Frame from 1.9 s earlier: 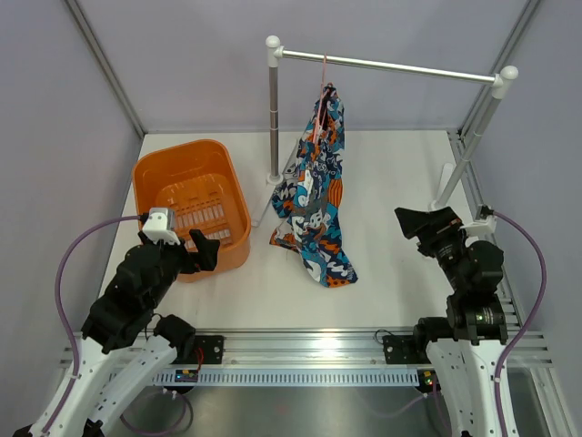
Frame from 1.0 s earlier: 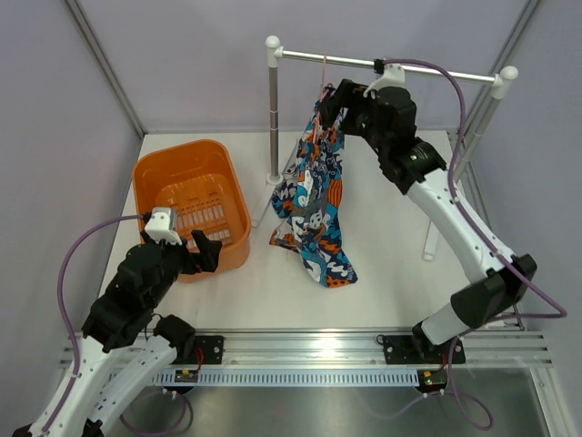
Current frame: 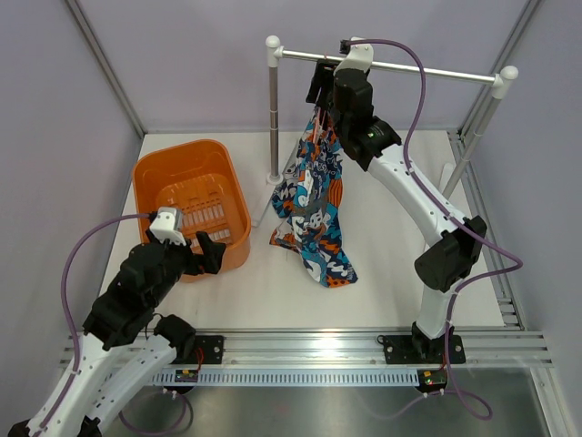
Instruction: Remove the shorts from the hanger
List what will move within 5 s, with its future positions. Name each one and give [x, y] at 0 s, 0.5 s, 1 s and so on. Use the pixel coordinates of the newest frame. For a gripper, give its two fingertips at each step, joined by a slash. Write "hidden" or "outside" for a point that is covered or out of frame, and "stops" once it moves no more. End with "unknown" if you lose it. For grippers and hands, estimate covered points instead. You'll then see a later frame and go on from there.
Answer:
patterned blue and orange shorts: [315, 200] [315, 200] [315, 196] [328, 208] [342, 220] [351, 245] [352, 268] [353, 274] [354, 275] [356, 276] [360, 279]
pink wire hanger: [321, 114] [321, 114] [325, 115] [338, 131] [351, 148] [352, 188] [349, 220] [353, 228] [356, 230] [359, 230] [365, 232]
robot's left gripper: [192, 240]/[224, 244] [193, 241]/[225, 244] [194, 241]/[226, 245] [194, 241]/[226, 245] [195, 240]/[227, 244] [244, 204]/[275, 210] [295, 205]/[329, 211] [296, 203]/[326, 205] [303, 207]/[326, 209] [310, 208]/[334, 211] [322, 207]/[322, 207]
robot's right gripper: [313, 81]/[338, 84] [314, 89]/[336, 92] [323, 93]/[327, 94] [333, 95]/[333, 95] [352, 93]/[353, 93] [344, 160]/[345, 160] [340, 193]/[341, 193] [345, 202]/[346, 202] [350, 204]/[351, 204] [352, 206]/[353, 206] [355, 208]/[356, 208]

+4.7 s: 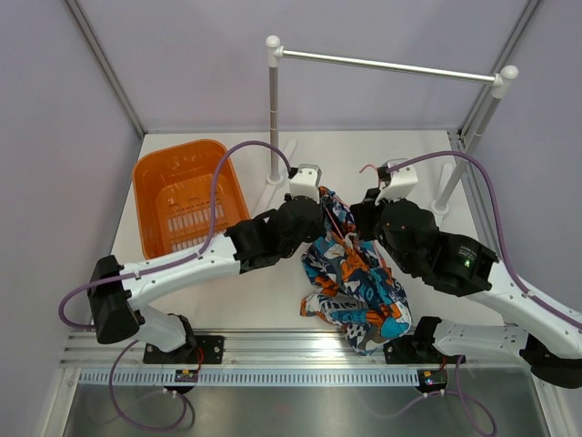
patterned blue and orange shorts: [356, 277] [363, 282] [369, 286] [365, 289] [365, 294] [364, 320] [333, 301] [233, 179] [168, 156] [177, 189] [200, 207]
pink wire hanger: [360, 230] [370, 233] [381, 236] [376, 222] [378, 181] [390, 157] [401, 152] [404, 177] [399, 186] [396, 190] [395, 198]
robot's left gripper: [321, 210]/[324, 211] [309, 184]/[309, 184] [320, 189]/[320, 189] [339, 228]/[339, 228] [366, 301]/[366, 301] [354, 358]/[354, 358] [307, 222]/[307, 222] [138, 26]/[138, 26] outside [90, 17]/[90, 17] [182, 162]/[182, 162]
robot's right gripper: [354, 206]/[354, 206] [358, 210]/[359, 210] [370, 212]/[370, 212] [374, 193]/[375, 193] [384, 151]/[385, 151] [382, 124]/[382, 124] [405, 113]/[406, 114] [401, 140]/[402, 140] [395, 146]/[396, 146] [391, 148]/[392, 148] [387, 160]/[388, 160]

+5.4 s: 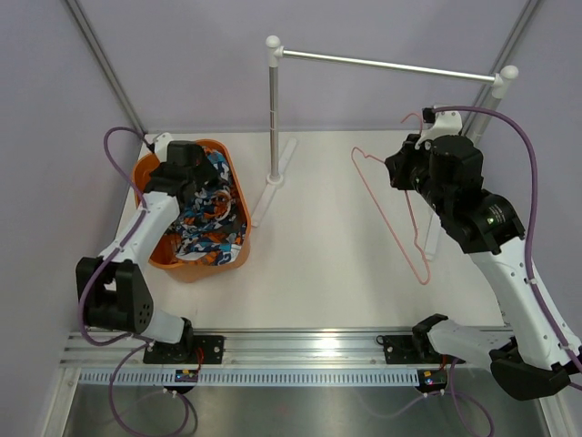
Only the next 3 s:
pink wire hanger: [397, 200] [386, 184] [377, 148] [375, 120] [372, 130] [380, 134] [376, 123]
robot's left gripper: [182, 189]/[207, 171] [168, 154]/[197, 135] [157, 172]/[189, 161] [165, 188]/[198, 180] [172, 200]/[205, 194] [172, 209]/[205, 204] [172, 215]/[205, 210]
robot's right gripper: [389, 160]/[390, 160] [370, 152]/[371, 152] [371, 106]/[372, 106] [374, 86]/[375, 86] [372, 97]/[373, 97] [368, 104]/[376, 105] [361, 105]/[395, 111]

